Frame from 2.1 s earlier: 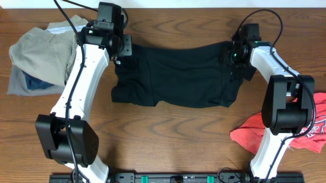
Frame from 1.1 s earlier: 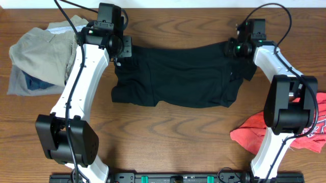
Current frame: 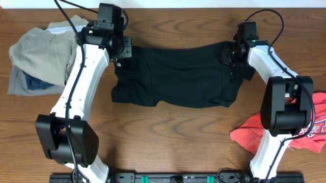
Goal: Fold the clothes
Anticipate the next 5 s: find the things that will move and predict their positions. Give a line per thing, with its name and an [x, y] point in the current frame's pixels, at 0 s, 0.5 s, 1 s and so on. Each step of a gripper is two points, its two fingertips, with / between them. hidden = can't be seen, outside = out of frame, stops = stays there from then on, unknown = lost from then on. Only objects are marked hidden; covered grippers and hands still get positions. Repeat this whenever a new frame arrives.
black polo shirt: [181, 76] [182, 76] [182, 76] [181, 76] [181, 75] [183, 73] [191, 69] [196, 57] [200, 39] [171, 17] [189, 47]
robot's left gripper: [121, 49]/[122, 49] [121, 49]/[122, 49] [121, 49]/[122, 49] [121, 49]/[122, 49] [121, 50]/[122, 50] [115, 41]/[116, 41] [111, 56]/[112, 56] [103, 31]/[104, 31] outside outside [126, 67]/[127, 67]
robot's right gripper: [224, 61]/[224, 61] [223, 30]/[227, 32] [222, 57]/[229, 60] [217, 61]/[222, 62] [220, 64]/[220, 64] [260, 33]/[260, 33] [286, 35]/[286, 35] [314, 17]/[314, 17] outside outside [276, 65]/[276, 65]

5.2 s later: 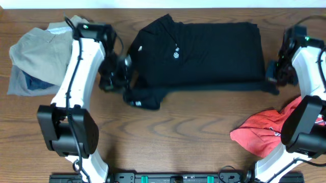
black polo shirt: [196, 59] [198, 73] stops
robot's left gripper: [129, 96]/[130, 96] [124, 116]/[135, 114] [122, 75]/[139, 72] [132, 83]/[133, 83] [99, 76]/[99, 76] [118, 77]/[131, 71] [129, 83]/[141, 78] [137, 82]/[137, 82] [110, 85]/[110, 85] [123, 92]/[140, 80] [136, 91]/[148, 76]
robot's right gripper: [276, 85]/[276, 85] [280, 99]/[280, 99] [280, 99]/[280, 99] [280, 98]/[280, 98] [268, 94]/[268, 94] stops

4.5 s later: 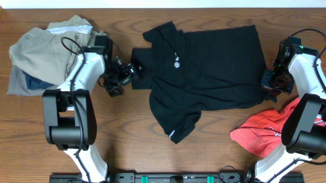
black polo shirt: [198, 75] [198, 75] [198, 75] [198, 75] [192, 75] [181, 76] stops
robot's left gripper: [123, 92]/[140, 80] [136, 91]/[148, 76] [137, 91]/[145, 80] [137, 87]/[138, 87] [119, 88]/[119, 88] [103, 84]/[104, 83] [95, 97]/[106, 87] [105, 116]/[121, 107] [122, 121]/[139, 116] [134, 121]/[139, 120] [131, 121]/[132, 120]
robot's right gripper: [269, 93]/[269, 93] [269, 94]/[269, 94] [269, 94]/[269, 94] [269, 95]/[269, 95] [268, 95]/[268, 95] [262, 97]/[262, 97] [258, 96]/[258, 96] [259, 96]/[259, 96] [259, 96]/[259, 96] [259, 96]/[259, 96] [261, 99]/[261, 99]

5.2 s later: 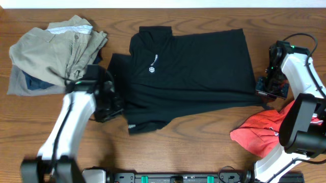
black polo shirt: [180, 76] [181, 75] [181, 75] [181, 75] [181, 75] [181, 79] [183, 76] [185, 73] stops
robot's left gripper: [120, 114]/[121, 114] [115, 115]/[115, 115] [117, 112]/[127, 108] [133, 118]/[142, 115] [141, 116]/[142, 116] [131, 122]/[131, 122] [125, 117]/[126, 117] [130, 93]/[130, 93] [128, 83]/[128, 83] [122, 90]/[129, 86] [117, 98]/[125, 93]
robot's right gripper: [265, 102]/[265, 102] [263, 104]/[263, 104] [263, 102]/[263, 102] [263, 102]/[263, 102] [263, 102]/[263, 102] [265, 102]/[265, 102] [267, 98]/[267, 98] [265, 79]/[265, 79] [261, 67]/[261, 67] [250, 74]/[258, 75] [247, 89]/[253, 90]

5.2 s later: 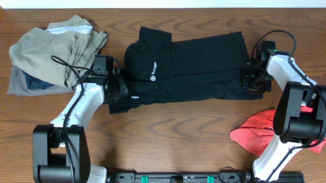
black polo shirt: [184, 71] [187, 77] [190, 84] [192, 86] stops
robot's left gripper: [118, 94]/[126, 90] [119, 108]/[127, 104] [117, 115]/[126, 112] [110, 59]/[127, 57] [122, 45]/[138, 45] [136, 53]/[150, 55] [139, 51]/[152, 53] [142, 52]/[154, 54] [148, 54]/[148, 54] [143, 51]/[143, 51] [142, 57]/[143, 57]
robot's right gripper: [246, 92]/[252, 93] [256, 105]/[258, 105] [260, 113]/[264, 114] [259, 85]/[274, 90] [254, 83]/[272, 89] [254, 83]/[271, 88] [255, 83]/[270, 88] [255, 84]/[270, 89] [256, 80]/[271, 85] [257, 52]/[273, 57] [245, 50]/[260, 53]

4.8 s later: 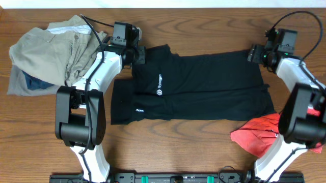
black polo shirt: [192, 87] [192, 87] [192, 88] [191, 95] [191, 100] [191, 101] [191, 102] [192, 101] [196, 100] [199, 99] [201, 99]
robot's left gripper: [142, 56]/[143, 56] [142, 58]/[142, 58] [142, 59]/[142, 59] [136, 65]/[137, 65] [132, 89]/[133, 89] [132, 106]/[136, 106] [129, 101]/[139, 99] [129, 97]/[139, 96] stops
robot's right gripper: [249, 50]/[265, 54] [241, 49]/[254, 51] [251, 51]/[251, 51] [262, 58]/[262, 58] [268, 83]/[268, 83] [265, 91]/[270, 92] [260, 92]/[275, 95] [263, 92]/[279, 96] [257, 100]/[270, 103] [262, 98]/[262, 98] [264, 81]/[265, 81]

